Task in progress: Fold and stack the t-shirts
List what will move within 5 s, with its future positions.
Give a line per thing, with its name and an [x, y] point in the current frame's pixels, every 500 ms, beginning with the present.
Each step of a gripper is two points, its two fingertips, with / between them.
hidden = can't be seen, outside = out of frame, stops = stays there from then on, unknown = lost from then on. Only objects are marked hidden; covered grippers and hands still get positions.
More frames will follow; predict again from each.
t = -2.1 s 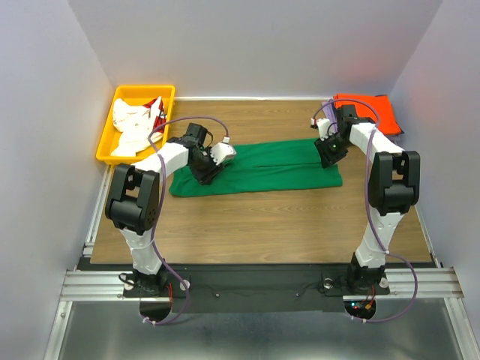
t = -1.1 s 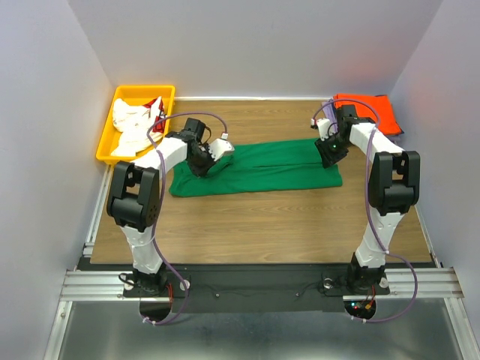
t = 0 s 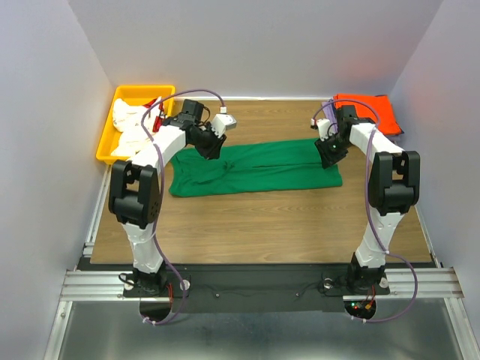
green t-shirt: [257, 168] [257, 168] [257, 168] [257, 168] [257, 168] [257, 168] [257, 168] [257, 170] [257, 173] [257, 176] [256, 181]
robot's left gripper: [217, 154]/[220, 158] [226, 166]/[232, 169] [229, 161]/[233, 163] [230, 161]/[235, 163] [240, 166]/[240, 166] [237, 163]/[244, 171] [221, 140]/[224, 142] [201, 173]/[203, 174] [209, 128]/[213, 130] [208, 122]/[214, 125] [216, 148]/[221, 149]
robot's right gripper: [324, 168]/[328, 165] [324, 171]/[328, 169] [324, 171]/[328, 168] [324, 172]/[328, 170] [324, 173]/[328, 170] [324, 172]/[328, 169] [320, 161]/[323, 159] [315, 176]/[317, 175] [299, 213]/[300, 211] [298, 194]/[300, 193] [279, 227]/[280, 225]

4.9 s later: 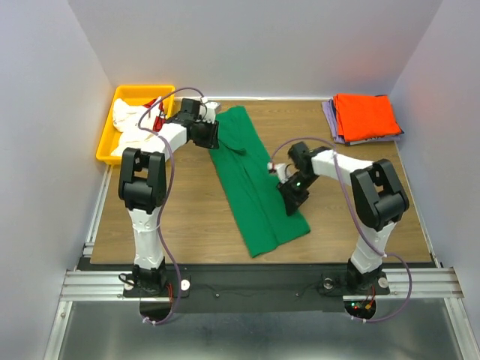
green t-shirt: [257, 182] [252, 177] [247, 172] [244, 169] [244, 169] [244, 169] [244, 169] [244, 169] [244, 169] [244, 170] [245, 165]
robot's left gripper: [215, 146]/[219, 147] [223, 144]/[227, 145] [226, 128]/[232, 129] [208, 129]/[216, 138] [207, 218]/[205, 235] [216, 229]/[212, 244] [214, 230]/[214, 232] stops
robot's right gripper: [287, 215]/[288, 213] [273, 222]/[275, 220] [286, 179]/[289, 178] [284, 186]/[288, 182] [276, 238]/[276, 229] [276, 244]/[275, 236] [273, 238]/[273, 237] [276, 240]/[276, 232] [272, 240]/[273, 229] [268, 233]/[268, 233] [273, 232]/[273, 232]

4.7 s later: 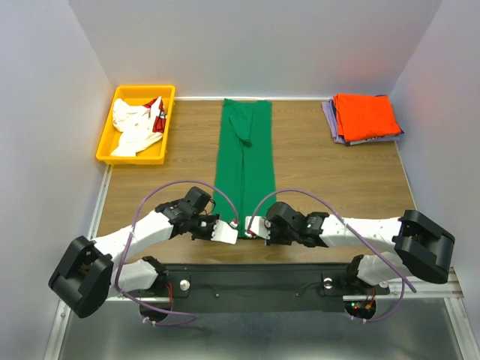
green t-shirt: [245, 170] [246, 162] [246, 154] [246, 150] [246, 146] [245, 142] stops
robot's left gripper: [214, 233]/[214, 233] [220, 222]/[220, 222] [218, 184]/[218, 184] [219, 158]/[219, 158] [221, 154]/[221, 154] [221, 143]/[221, 143] [218, 138]/[220, 149] [208, 143]/[211, 156] [222, 170]/[222, 184] [221, 169]/[220, 179] [221, 170]/[221, 177]
robot's right gripper: [273, 235]/[273, 235] [274, 220]/[274, 220] [275, 186]/[275, 186] [271, 165]/[271, 165] [271, 160]/[271, 160] [271, 153]/[271, 153] [269, 148]/[272, 140] [280, 140]/[283, 133] [271, 182]/[273, 175] stops

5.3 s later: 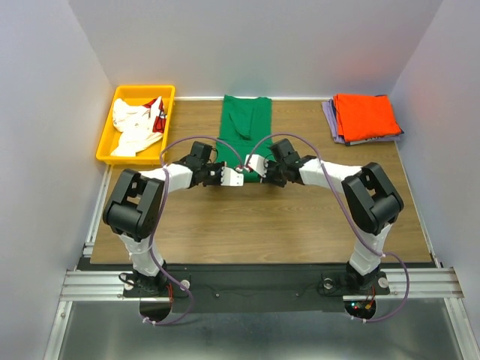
green t-shirt: [245, 139] [243, 166] [244, 200] [242, 200] [241, 201] [247, 220] [247, 220] [247, 220] [247, 220] [247, 218] [244, 212]
robot's left gripper: [222, 176]/[222, 176] [228, 204]/[228, 204] [226, 229]/[226, 229] [215, 195]/[215, 195] [215, 199]/[215, 199] [214, 206]/[215, 212] [240, 189]/[240, 203] [245, 203]/[245, 212] [246, 212]/[246, 213] [244, 202]/[244, 202] [241, 190]/[241, 190]
robot's right gripper: [270, 180]/[270, 180] [282, 193]/[282, 193] [284, 205]/[284, 205] [268, 186]/[268, 186] [266, 196]/[266, 196] [269, 202]/[273, 195] [251, 186]/[254, 183] [242, 181]/[245, 179] [241, 189]/[243, 188] [241, 194]/[243, 193] [241, 194]/[243, 193]

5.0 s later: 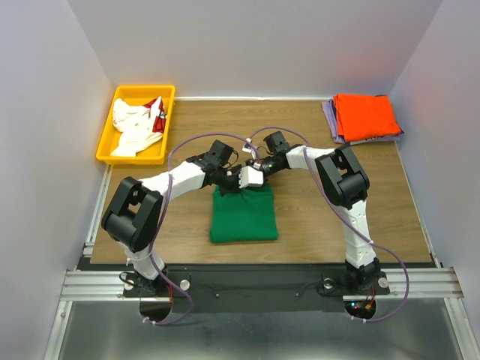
green t-shirt: [244, 212] [243, 209] [242, 205] [242, 205] [242, 205] [242, 205] [242, 205] [243, 205] [246, 200] [244, 194] [240, 190]
robot's left gripper: [241, 190]/[241, 190] [243, 178]/[243, 178] [244, 176]/[244, 176] [242, 175]/[243, 180] [221, 166]/[223, 173] [218, 177]/[221, 182] [221, 178]/[222, 179] [221, 179]/[221, 179] [218, 176]/[218, 176] [216, 165]/[216, 165] [213, 168]/[213, 168]
robot's right gripper: [241, 194]/[243, 193] [241, 195]/[242, 194] [243, 189]/[247, 188] [270, 166]/[276, 163] [268, 175]/[273, 173] [264, 183]/[269, 181] [266, 190]/[269, 189] [271, 182]/[271, 182] [275, 179]/[275, 179] [273, 176]/[273, 176] [269, 170]/[269, 170]

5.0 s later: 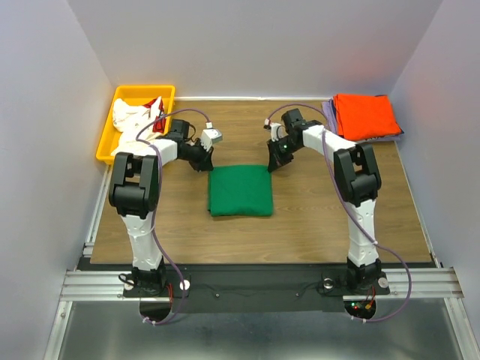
green t-shirt: [240, 191] [242, 183] [244, 178] [245, 173] [246, 169] [246, 169] [244, 168] [245, 168] [247, 168] [247, 167] [246, 164]
robot's left gripper: [213, 168]/[213, 168] [205, 153]/[212, 159] [218, 151]/[228, 154] [223, 161]/[230, 156] [220, 146]/[226, 144] [231, 176]/[238, 171] [220, 172]/[228, 170] [233, 187]/[240, 184] [225, 189]/[230, 185] [253, 173]/[257, 172] [246, 167]/[251, 164]
robot's right gripper: [269, 170]/[269, 170] [265, 159]/[273, 156] [252, 152]/[255, 152] [252, 165]/[255, 166] [256, 150]/[266, 157] [252, 173]/[260, 186] [254, 167]/[263, 177] [243, 184]/[251, 193] [254, 184]/[260, 193] [266, 173]/[271, 181] [283, 172]/[290, 180]

